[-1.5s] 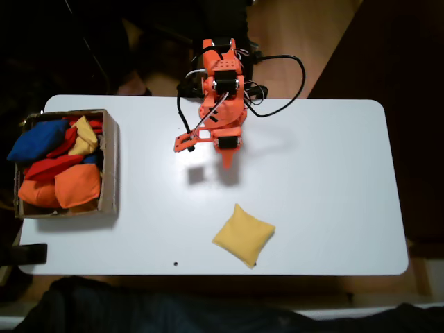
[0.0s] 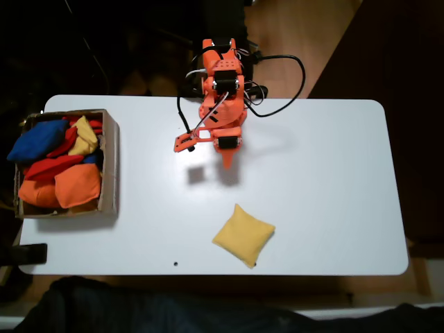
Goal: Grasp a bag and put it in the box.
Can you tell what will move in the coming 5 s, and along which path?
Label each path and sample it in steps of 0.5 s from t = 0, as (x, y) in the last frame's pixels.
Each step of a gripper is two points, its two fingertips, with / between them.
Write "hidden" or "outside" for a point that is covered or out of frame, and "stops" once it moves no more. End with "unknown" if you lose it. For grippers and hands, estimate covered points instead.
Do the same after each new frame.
gripper: (227, 169)/(227, 169) (227, 169)/(227, 169) (227, 169)/(227, 169) (226, 169)/(226, 169) (225, 170)/(225, 170) (225, 173)/(225, 173) (224, 176)/(224, 176) (225, 178)/(225, 178) (226, 183)/(226, 183) (230, 187)/(230, 187) (232, 198)/(232, 198)

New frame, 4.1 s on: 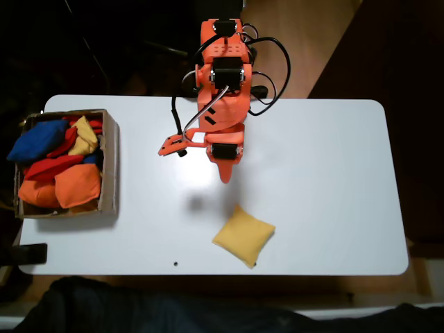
gripper: (227, 183)/(227, 183) (231, 189)/(231, 189) (232, 201)/(232, 201) (234, 212)/(234, 212) (237, 223)/(237, 223) (240, 238)/(240, 238) (248, 240)/(249, 241) (249, 244)/(249, 245) (248, 253)/(248, 254) (246, 253)/(248, 256) (244, 238)/(251, 244)

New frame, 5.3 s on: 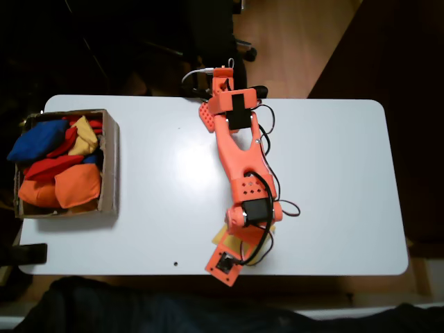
gripper: (242, 230)/(252, 236) (235, 226)/(254, 236) (233, 226)/(257, 239) (231, 225)/(267, 245) (230, 227)/(273, 250) (229, 221)/(270, 242) (227, 219)/(266, 240) (227, 224)/(265, 245) (230, 228)/(268, 250) (230, 226)/(260, 240) (232, 227)/(247, 233)

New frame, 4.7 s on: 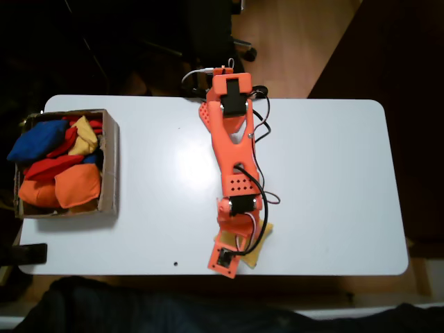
yellow bean bag: (245, 237) (237, 233) (229, 225) (225, 222) (213, 216) (197, 204) (175, 179) (144, 151) (113, 120) (85, 120) (56, 119)
gripper: (232, 227)/(254, 236) (231, 226)/(242, 230) (228, 220)/(235, 224) (225, 215)/(233, 221) (214, 210)/(220, 217) (199, 198)/(204, 205) (182, 175)/(184, 180) (150, 152)/(147, 155) (123, 120)/(116, 119) (83, 116)/(72, 114) (56, 117)/(43, 115)

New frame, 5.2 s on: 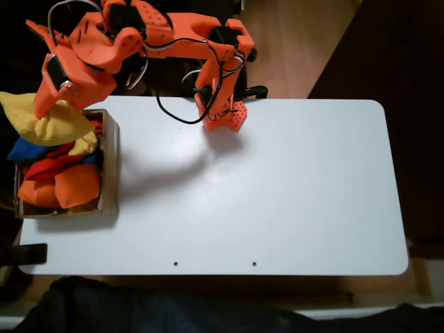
yellow bean bag: (45, 119) (39, 127) (37, 133) (38, 135) (38, 139) (37, 147) (26, 163) (18, 179) (21, 187) (25, 191) (37, 199)
gripper: (50, 120)/(37, 119) (42, 128)/(29, 127) (38, 133)/(26, 133) (39, 135)/(28, 135) (39, 138)/(27, 139) (37, 147)/(25, 147) (21, 164)/(8, 165) (9, 177)/outside (18, 190)/(6, 192) (19, 193)/(8, 196) (37, 186)/(25, 191)

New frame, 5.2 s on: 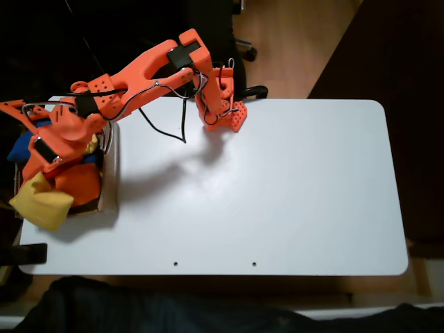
gripper: (39, 176)/(23, 182) (52, 167)/(30, 175) (59, 161)/(22, 174) (76, 163)/(35, 178) (106, 163)/(58, 186) (121, 167)/(71, 188) (135, 170)/(85, 185) (172, 173)/(135, 180) (208, 165)/(196, 158) (242, 151)/(241, 147) (247, 160)/(247, 160)

